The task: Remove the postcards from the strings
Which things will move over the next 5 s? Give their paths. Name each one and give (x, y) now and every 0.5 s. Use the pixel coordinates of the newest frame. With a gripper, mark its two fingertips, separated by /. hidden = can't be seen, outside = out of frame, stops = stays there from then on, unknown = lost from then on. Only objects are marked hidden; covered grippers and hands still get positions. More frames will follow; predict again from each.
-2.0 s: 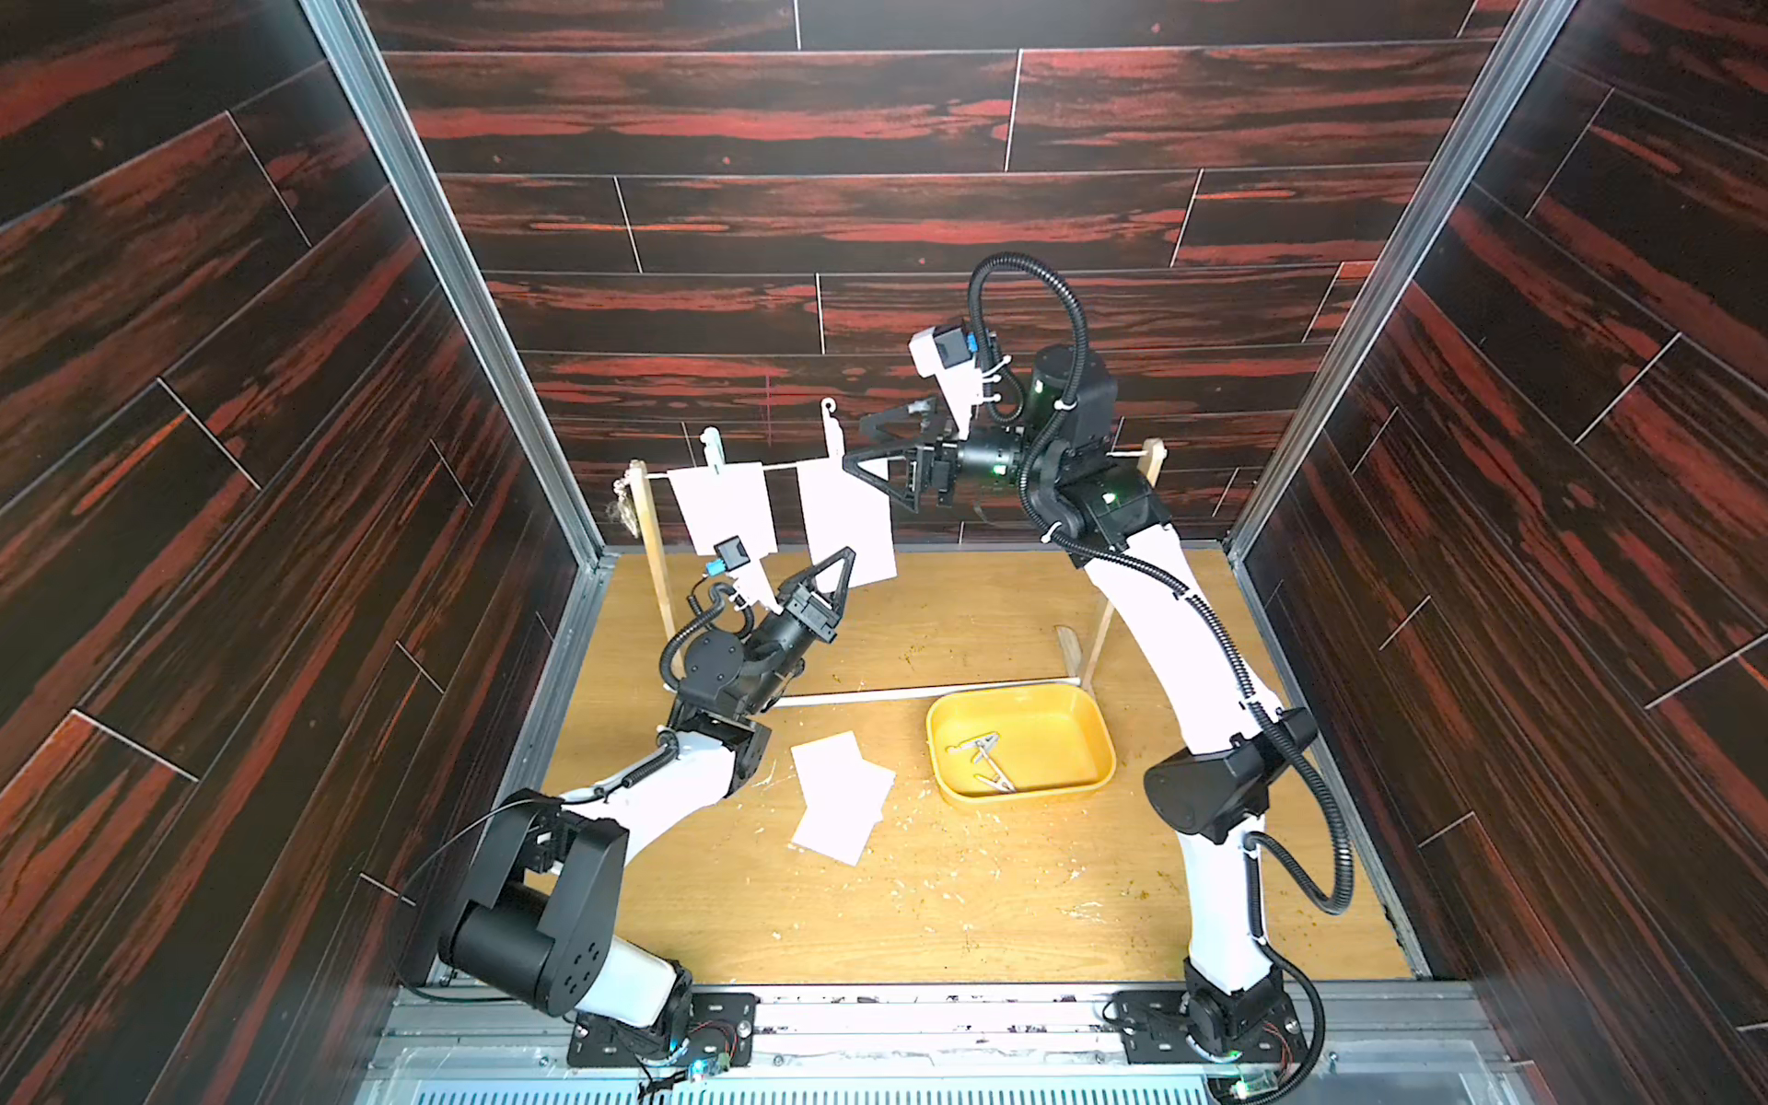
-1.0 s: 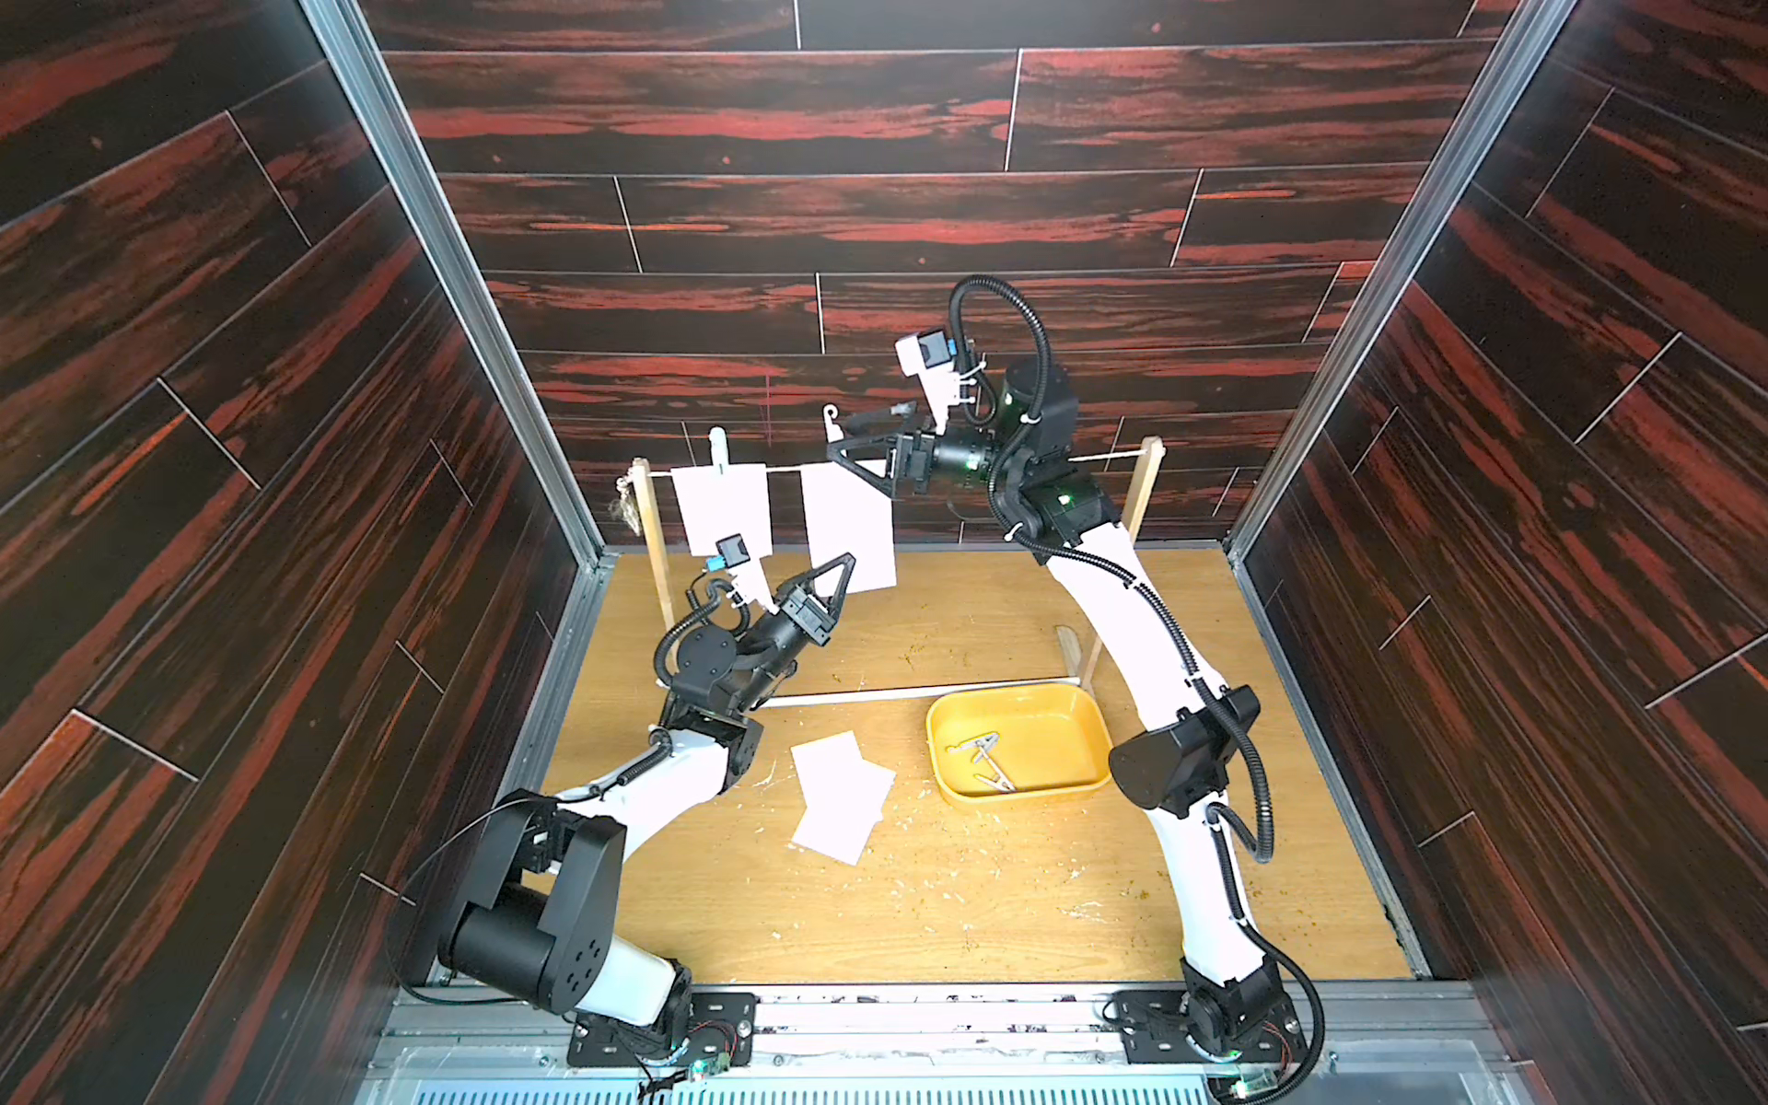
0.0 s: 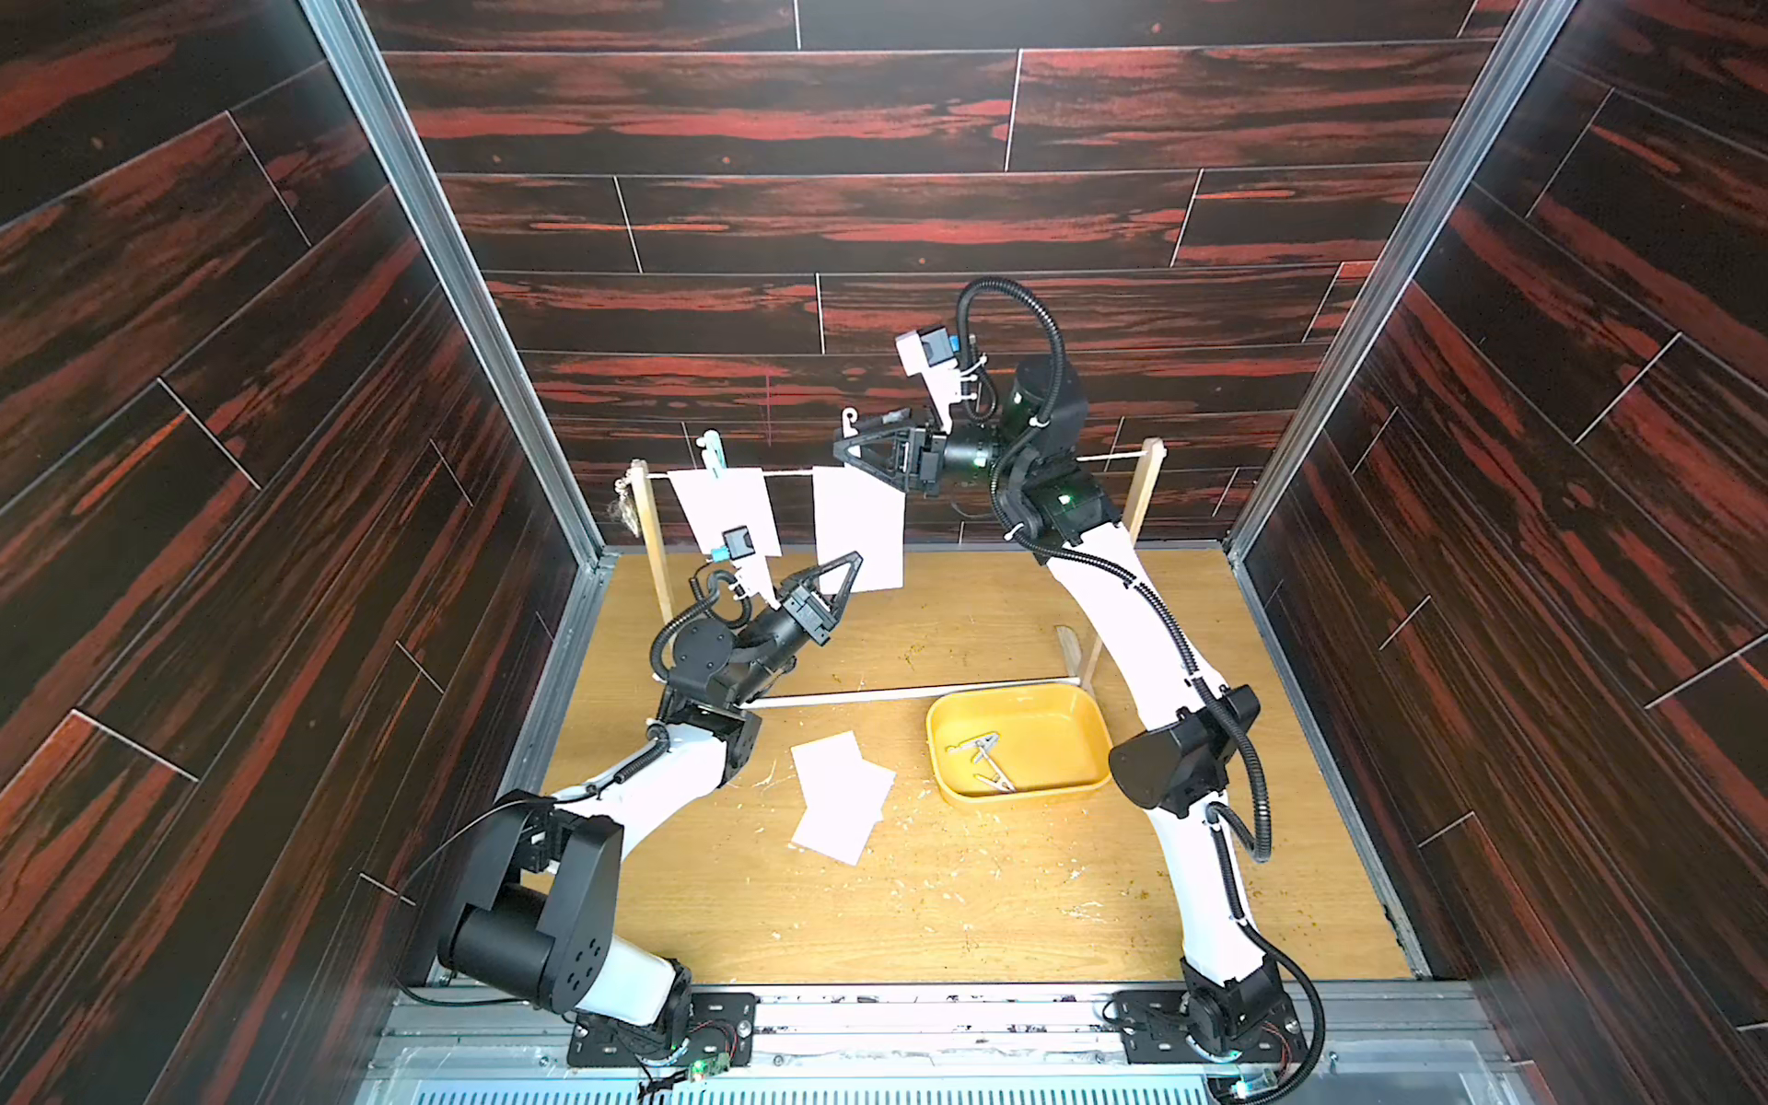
white postcard: (859, 528) (860, 529) (867, 552) (864, 594) (856, 644) (827, 715) (786, 751) (782, 779) (783, 806) stops
white clothespin: (851, 439) (854, 442) (858, 446) (888, 423) (903, 425) (948, 482) (977, 595) (996, 666) (1000, 698) (998, 720) (1003, 733)
robot's left gripper: (860, 556)/(861, 557) (861, 558)/(861, 558) (866, 584)/(867, 584) (862, 624)/(862, 624) (853, 673)/(854, 672) (832, 740)/(833, 739) (787, 785)/(788, 784) (779, 808)/(781, 806) (760, 848)/(782, 825) (732, 858)/(765, 825) (733, 819)/(770, 791)
robot's right gripper: (836, 448)/(837, 437) (838, 440)/(840, 432) (842, 438)/(846, 431) (875, 408)/(881, 401) (891, 414)/(897, 407) (938, 463)/(943, 453) (959, 591)/(965, 581) (977, 664)/(983, 656) (982, 688)/(988, 680) (982, 714)/(989, 708) (985, 723)/(995, 720)

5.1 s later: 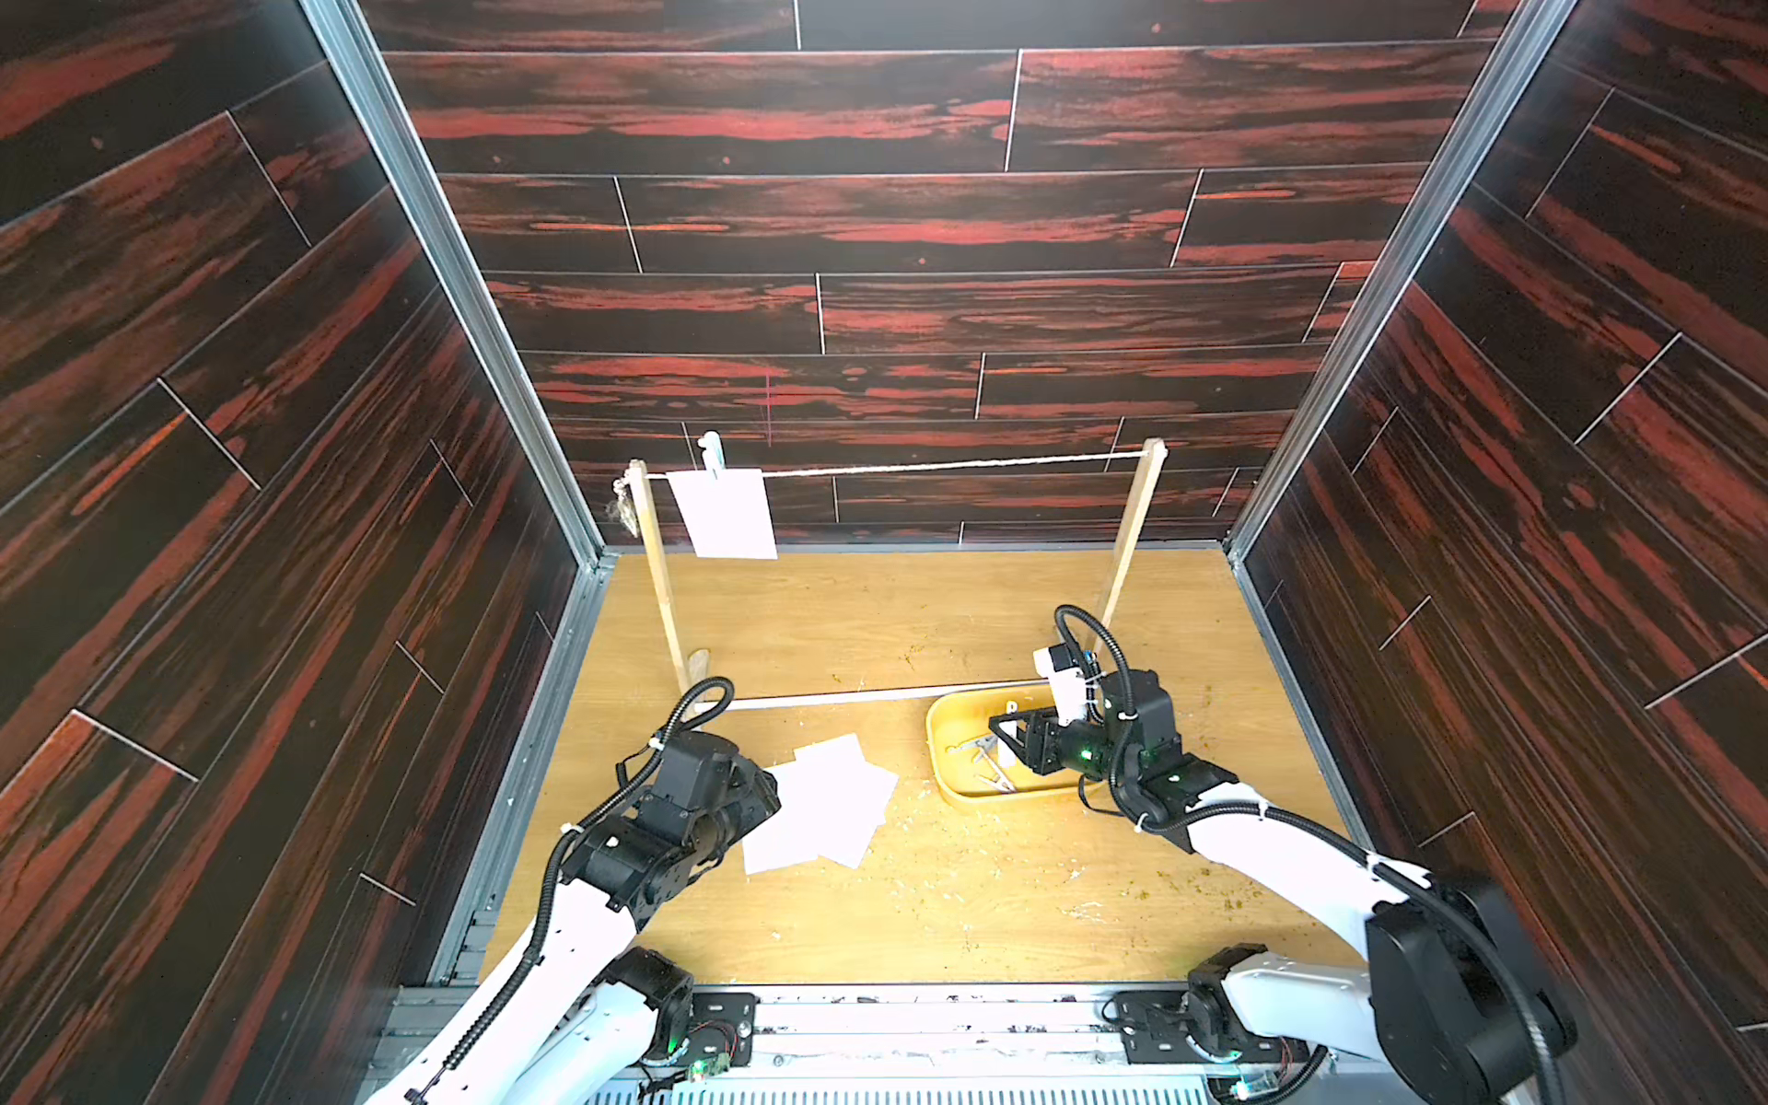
white clothespin: (1005, 735) (1019, 767) hidden hidden hidden hidden hidden (1042, 790) stops
white postcard: (724, 514) (724, 514) (724, 514) (724, 514) (729, 511) (743, 503) (800, 508) (826, 514) stops
pale blue clothespin: (713, 456) (713, 456) (713, 456) (713, 456) (719, 452) (735, 442) (793, 450) (821, 456) stops
wooden rack with strings: (889, 586) (889, 586) (889, 586) (889, 586) (895, 585) (909, 583) (970, 602) (997, 613) stops
robot's left gripper: (735, 808)/(773, 782) (716, 759)/(760, 740) (674, 726)/(734, 701) (639, 657)/(684, 637) (665, 616)/(689, 609) (686, 605)/(702, 602) (739, 600)/(754, 599) (748, 610)/(782, 604) (719, 630)/(780, 614) (803, 622)/(832, 605) (828, 556)/(853, 549)
robot's right gripper: (990, 723)/(1001, 721) (995, 736)/(1023, 735) (977, 727)/(1026, 715) (965, 737)/(1009, 717) (960, 743)/(1002, 722) (958, 745)/(1000, 723) (960, 743)/(1003, 721) (962, 740)/(1006, 717) (955, 699)/(996, 664) (944, 716)/(977, 673) (945, 725)/(978, 681)

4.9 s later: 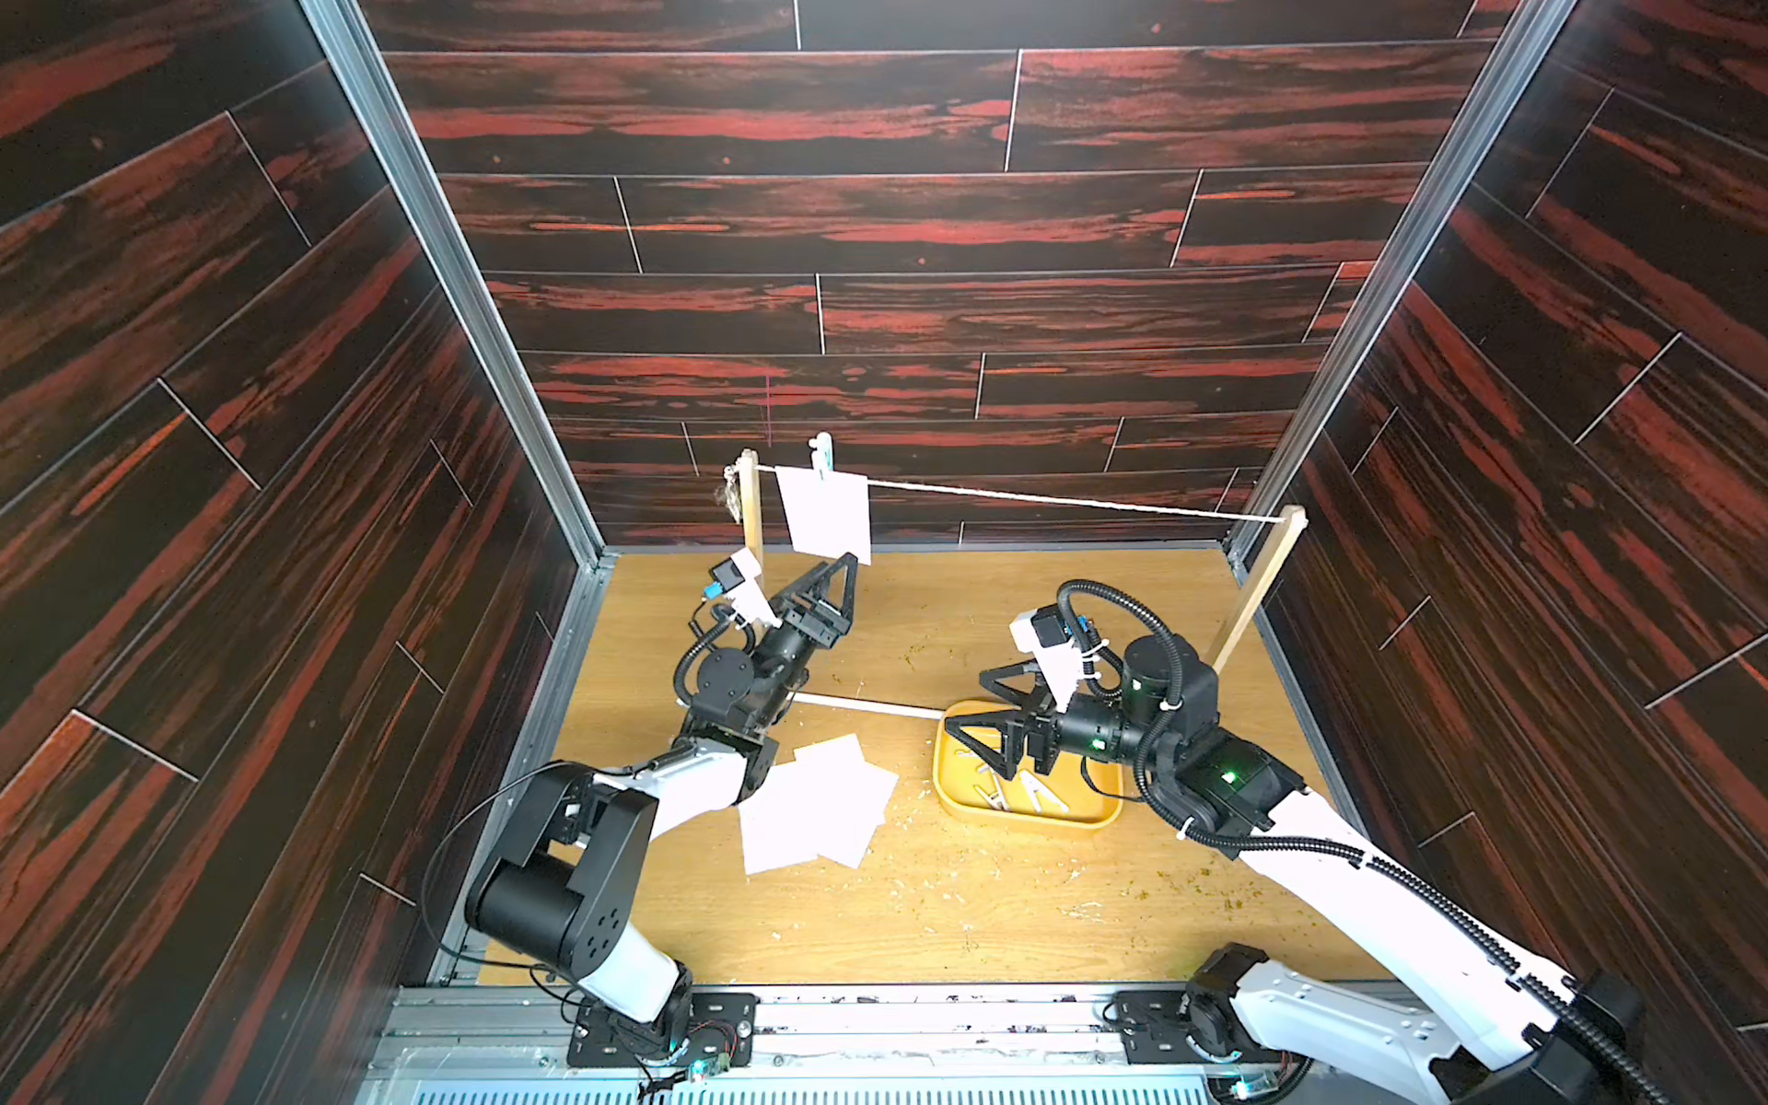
robot's left gripper: (826, 564)/(851, 556) (835, 551)/(852, 546) (835, 555)/(838, 554) (833, 571)/(834, 571) (832, 573)/(832, 573) (832, 582)/(832, 582) (833, 585)/(834, 585) (834, 585)/(834, 585) (834, 586)/(834, 585) (834, 590)/(835, 589) (838, 608)/(838, 608)
robot's right gripper: (945, 724)/(979, 681) (945, 726)/(978, 683) (945, 724)/(978, 680) (929, 676)/(962, 628) (871, 515)/(911, 469) (825, 454)/(864, 415) (803, 443)/(832, 413) (804, 449)/(820, 427) (808, 449)/(817, 438) stops

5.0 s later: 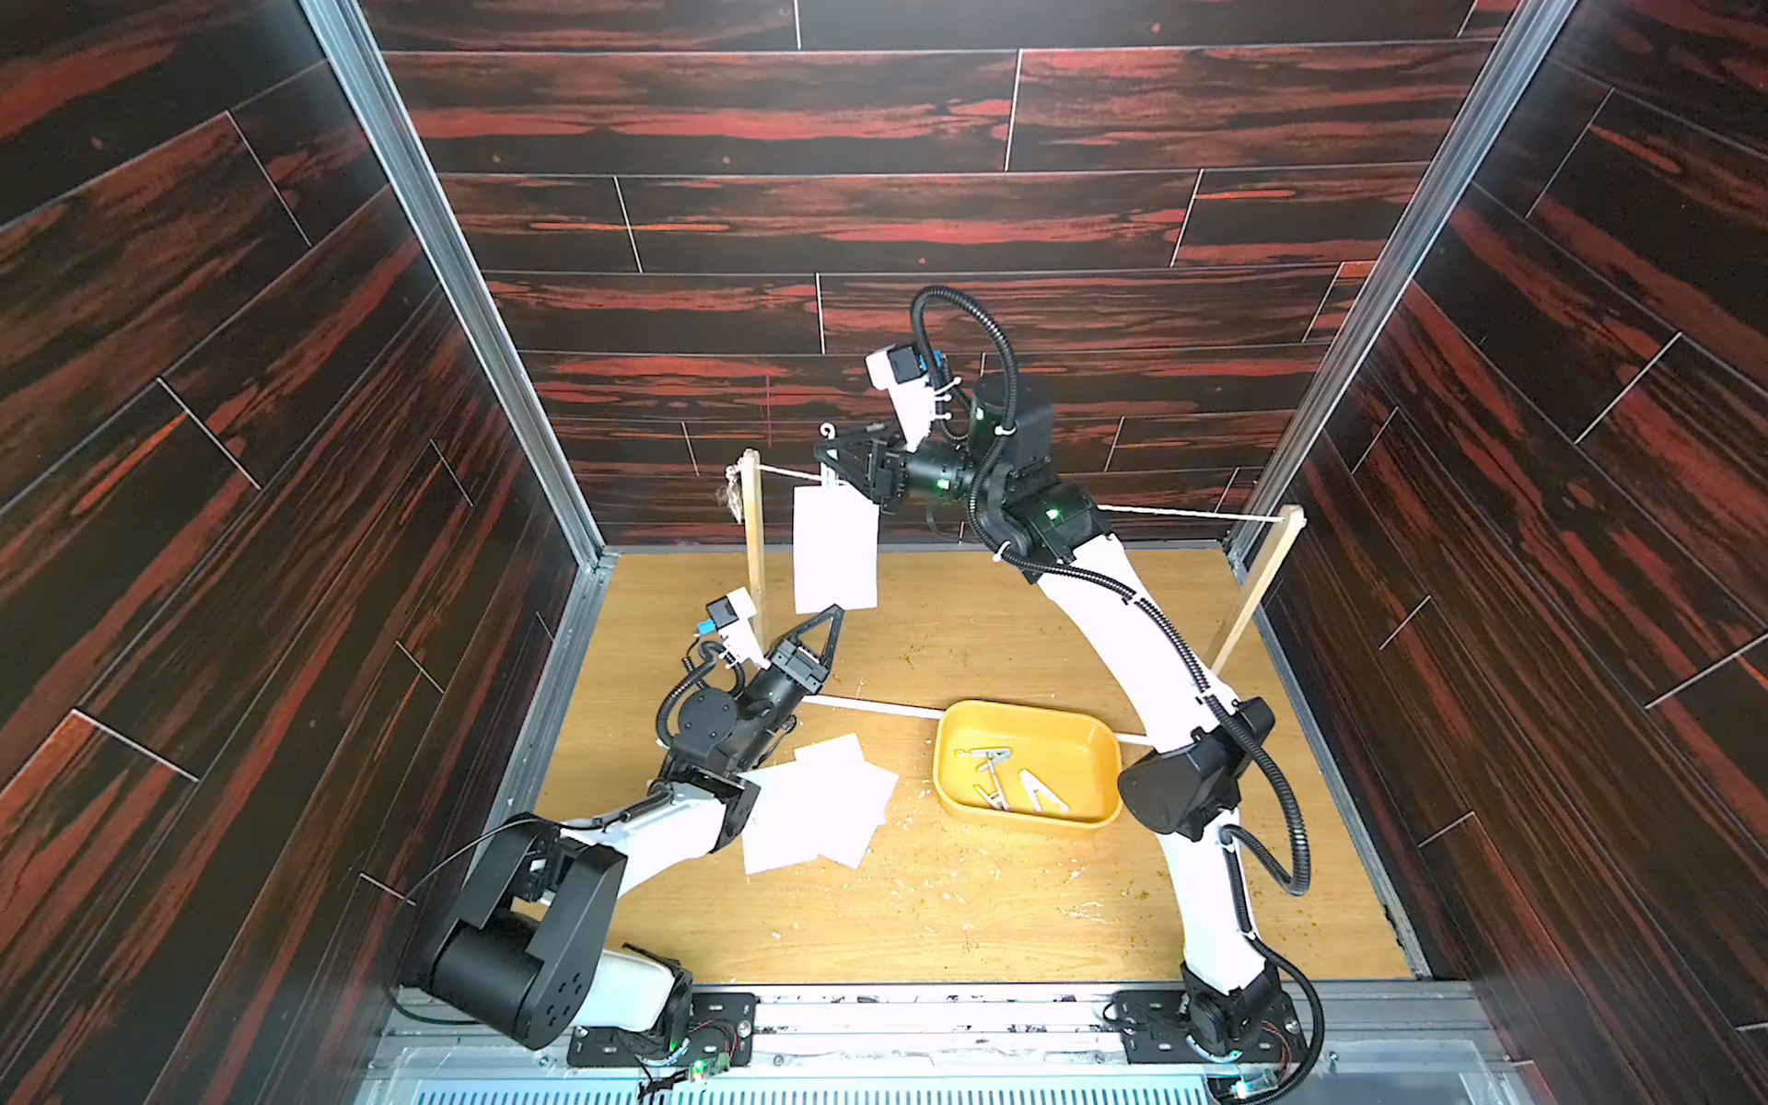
white postcard: (834, 547) (836, 578) (843, 629) (859, 715) (870, 798) stops
pale blue clothespin: (829, 459) (859, 454) (906, 481) (972, 578) (992, 682) (996, 722) (992, 747) (974, 769) stops
robot's left gripper: (838, 608)/(838, 608) (836, 645)/(836, 645) (839, 683)/(840, 683) (849, 770)/(850, 769) (829, 852)/(844, 838) (788, 831)/(814, 813) (796, 782)/(822, 767) (804, 766)/(829, 752) (781, 752)/(826, 733) (713, 717)/(783, 699) (648, 719)/(720, 696)
robot's right gripper: (819, 446)/(827, 439) (847, 409)/(857, 400) (898, 459)/(909, 449) (965, 576)/(976, 565) (980, 669)/(991, 661) (988, 716)/(1000, 710) (984, 747)/(999, 743) (984, 746)/(1014, 741) (1006, 726)/(1067, 716) (1108, 700)/(1178, 712) (1130, 705)/(1202, 719)

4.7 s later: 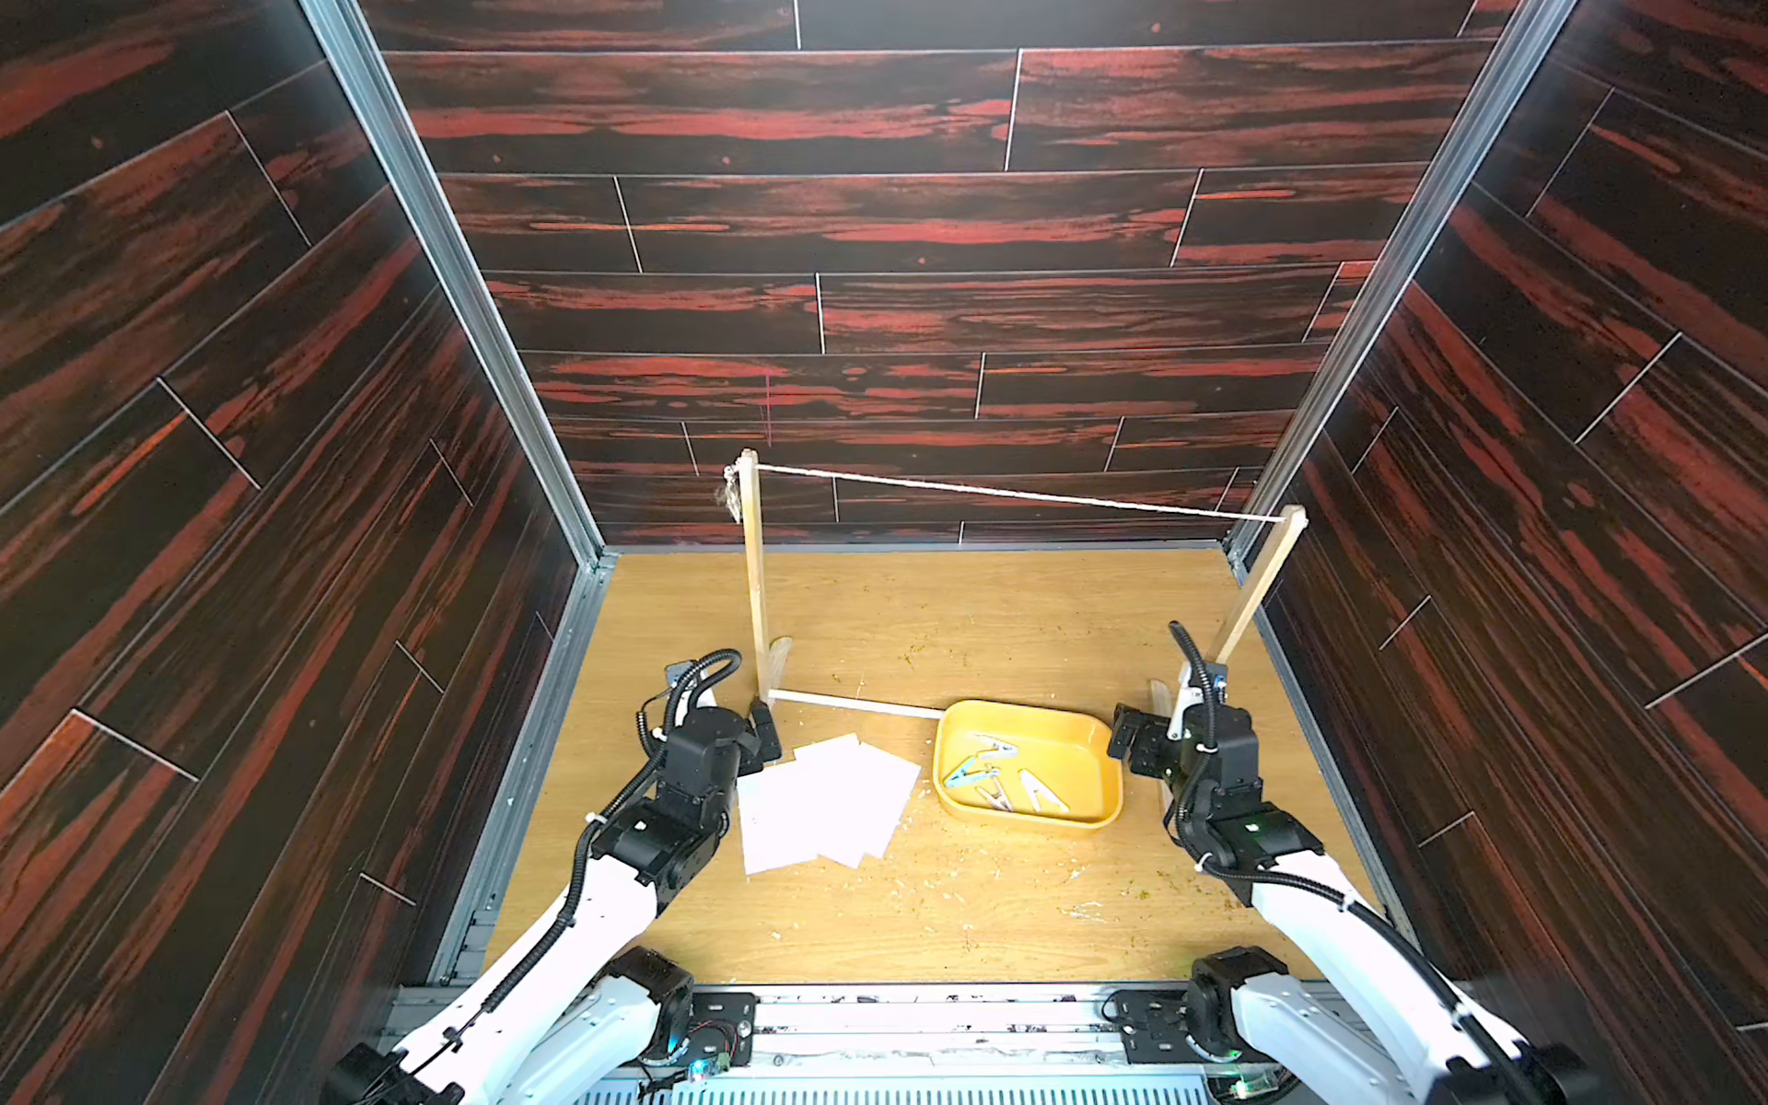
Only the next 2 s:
robot's left gripper: (684, 721)/(757, 703) (638, 711)/(709, 688) (617, 713)/(685, 690) stops
robot's right gripper: (1117, 709)/(1189, 723) (1134, 692)/(1207, 704) (1140, 688)/(1212, 697) stops

